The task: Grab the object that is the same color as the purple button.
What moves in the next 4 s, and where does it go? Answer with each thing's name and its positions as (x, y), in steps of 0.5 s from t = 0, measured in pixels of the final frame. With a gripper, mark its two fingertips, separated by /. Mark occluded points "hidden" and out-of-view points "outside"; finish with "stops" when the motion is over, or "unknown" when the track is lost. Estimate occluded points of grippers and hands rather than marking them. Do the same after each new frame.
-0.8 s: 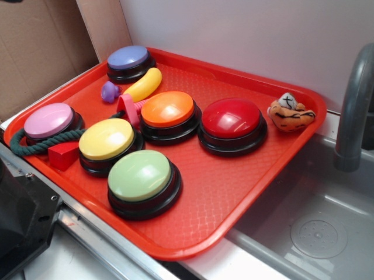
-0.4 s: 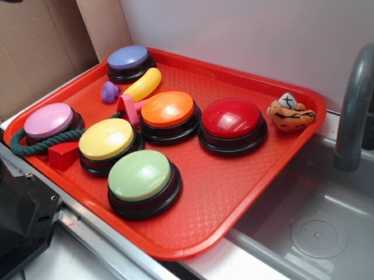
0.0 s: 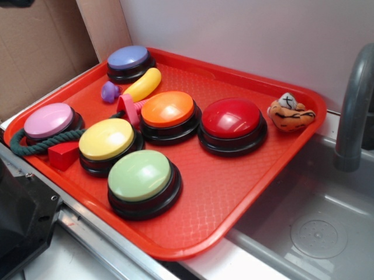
small purple toy: (110, 92) (110, 92) (110, 92) (110, 92) (110, 92) (108, 90) (104, 81) (87, 40) (69, 4)
robot's right gripper: outside/(30, 6) (22, 25)/(69, 15) (58, 47)/(99, 29) (80, 73)/(115, 54) (90, 95)/(124, 79) (104, 103)/(138, 89) (107, 97)/(132, 86) (85, 48)/(111, 42) (78, 13)/(98, 9)

